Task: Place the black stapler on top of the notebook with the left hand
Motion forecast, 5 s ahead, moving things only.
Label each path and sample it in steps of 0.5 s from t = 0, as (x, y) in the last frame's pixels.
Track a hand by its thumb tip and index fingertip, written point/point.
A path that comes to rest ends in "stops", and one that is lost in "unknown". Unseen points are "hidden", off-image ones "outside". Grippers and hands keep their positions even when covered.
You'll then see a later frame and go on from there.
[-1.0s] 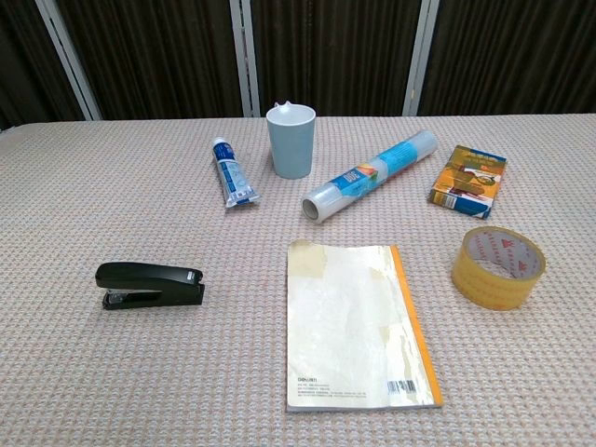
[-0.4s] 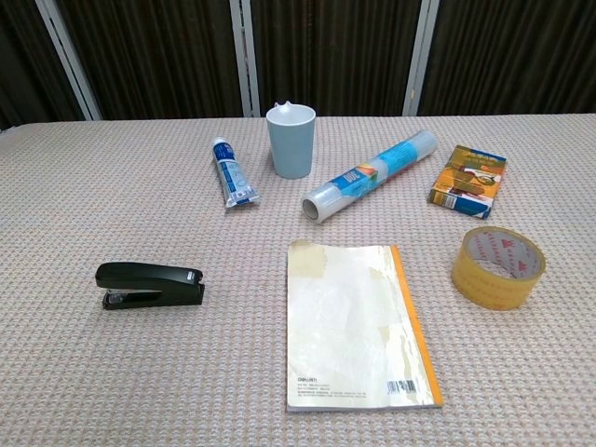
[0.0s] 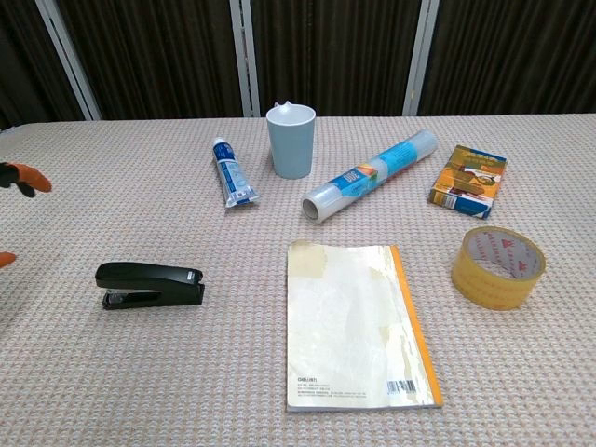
black stapler: (150, 285) (150, 285) (150, 285) (153, 288) (162, 285) (206, 266) (298, 279) (355, 285) stops
left robot hand: (14, 257)/(49, 188) (99, 308)/(141, 237) (121, 303)/(152, 251) (154, 305)/(174, 267) (176, 301)/(190, 268) (222, 282)/(232, 248) (314, 293)/(324, 260) (370, 302)/(382, 266) (359, 299)/(389, 245) (331, 266)/(383, 162) outside

